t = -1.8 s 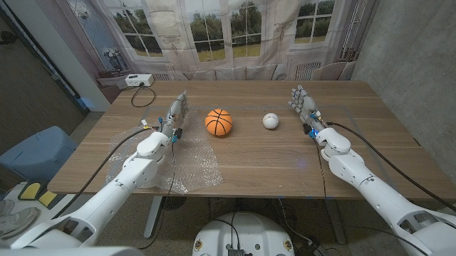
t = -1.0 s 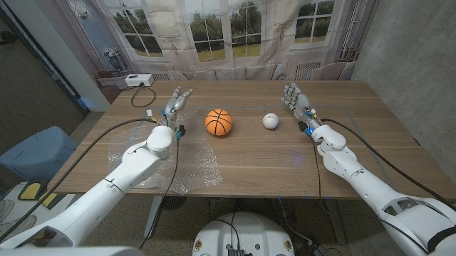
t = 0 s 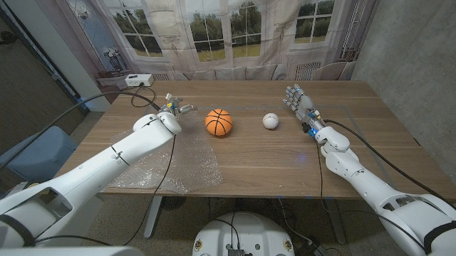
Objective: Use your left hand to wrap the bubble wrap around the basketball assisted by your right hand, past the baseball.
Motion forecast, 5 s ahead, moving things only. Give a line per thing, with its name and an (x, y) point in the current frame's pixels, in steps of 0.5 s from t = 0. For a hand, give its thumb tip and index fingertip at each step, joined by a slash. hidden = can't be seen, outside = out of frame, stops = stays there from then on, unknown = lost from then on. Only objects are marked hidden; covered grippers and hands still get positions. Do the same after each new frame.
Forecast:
clear bubble wrap sheet: (165, 152) (165, 152) (165, 152) (165, 152) (168, 154) (172, 153) (176, 147) (180, 140) (183, 133) (187, 121) (193, 113)
left robot hand: (197, 108)/(181, 100) (193, 115)/(178, 109) (191, 121)/(177, 115) (188, 123)/(177, 119) (184, 119)/(176, 117) (184, 112)/(177, 112) (189, 103)/(182, 101) (193, 93)/(188, 89) (190, 81)/(187, 77) (185, 69)/(182, 64) (186, 63)/(182, 58)
right robot hand: (296, 85)/(288, 87) (297, 85)/(289, 88) (297, 85)/(289, 88) (299, 85)/(290, 87) (300, 84)/(292, 87) (301, 83)/(293, 86) (303, 82)/(294, 85) (305, 81)/(296, 83) stops

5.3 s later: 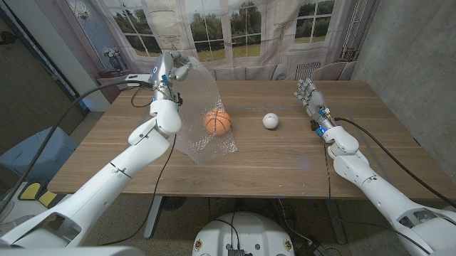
clear bubble wrap sheet: (197, 112) (202, 114) (205, 115) (207, 117) (204, 120) (200, 128) stops
left robot hand: (190, 63)/(187, 59) (196, 67)/(192, 62) (203, 70)/(200, 64) (210, 73)/(207, 67) (223, 73)/(212, 63) (235, 73)/(222, 66) (235, 80)/(221, 71) (232, 96)/(216, 82) (228, 110)/(217, 95) (229, 117)/(224, 104) (230, 125)/(227, 108)
right robot hand: (309, 79)/(300, 81) (311, 80)/(304, 82) (314, 81)/(306, 83) (317, 83)/(309, 84) (319, 84)/(311, 85) (319, 84)/(312, 85) (316, 84)/(309, 85) (314, 87)/(307, 89) (314, 91)/(306, 91) (318, 92)/(311, 93) (324, 94)/(316, 94)

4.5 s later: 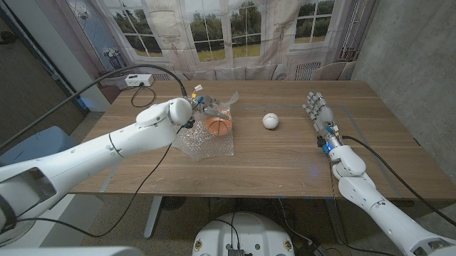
clear bubble wrap sheet: (199, 128) (200, 127) (200, 126) (200, 126) (204, 123) (213, 117) (222, 111) (235, 101) (251, 91) (264, 79) (272, 68)
small orange basketball: (219, 122) (220, 123) (220, 123) (219, 124) (220, 122) (226, 114) (232, 107) (241, 95) (253, 80) (262, 66) (268, 55)
left robot hand: (229, 117)/(224, 104) (230, 125)/(227, 108) (230, 131)/(229, 112) (226, 134)/(229, 115) (226, 133)/(230, 113) (232, 125)/(232, 103) (238, 117)/(234, 93) (249, 104)/(239, 80) (262, 87)/(247, 65) (271, 72)/(254, 51) (275, 60)/(259, 40)
right robot hand: (318, 92)/(311, 93) (324, 94)/(316, 94) (328, 94)/(320, 94) (329, 92)/(321, 92) (330, 91)/(322, 91) (330, 90)/(321, 90) (329, 89)/(321, 89) (327, 89)/(319, 89) (325, 90)/(316, 90) (320, 90)/(311, 92) (313, 90)/(304, 95)

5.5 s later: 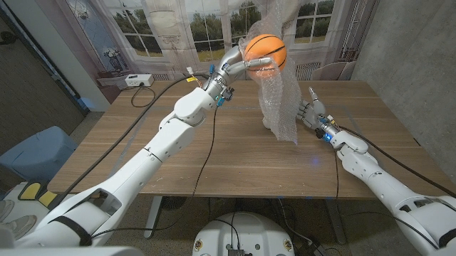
clear bubble wrap sheet: (272, 70) (269, 78) (272, 86) (276, 96) (273, 107) (268, 114) (255, 123) (247, 134) (240, 145) stops
small orange basketball: (265, 55) (262, 63) (262, 68) (263, 75) (263, 85) (257, 96) (249, 110) (242, 123) (236, 137) (234, 143) (236, 142)
left robot hand: (272, 60)/(256, 42) (268, 67)/(254, 50) (269, 70)/(254, 55) (271, 77)/(255, 62) (271, 89)/(256, 72) (266, 102)/(256, 83) (257, 117)/(252, 97) (249, 131)/(248, 112) (242, 145)/(244, 127) (239, 150)/(243, 132) (241, 149)/(246, 131)
right robot hand: (310, 88)/(299, 101) (305, 78)/(286, 97) (290, 87)/(282, 97) (289, 94)/(282, 98) (286, 98)/(277, 101) (281, 98)/(273, 103) (271, 105)/(264, 111) (262, 116)/(257, 122) (252, 127)/(250, 134) (255, 122)/(253, 128) (266, 107)/(263, 111)

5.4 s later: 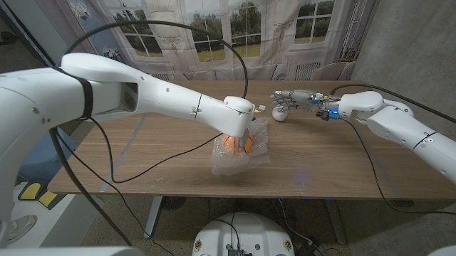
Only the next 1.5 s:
left robot hand: (242, 149)/(247, 130) (240, 138)/(248, 122) (238, 128)/(249, 115) (254, 104)/(253, 83)
right robot hand: (274, 95)/(271, 97) (275, 90)/(271, 92) (276, 85)/(271, 87) (278, 76)/(272, 78)

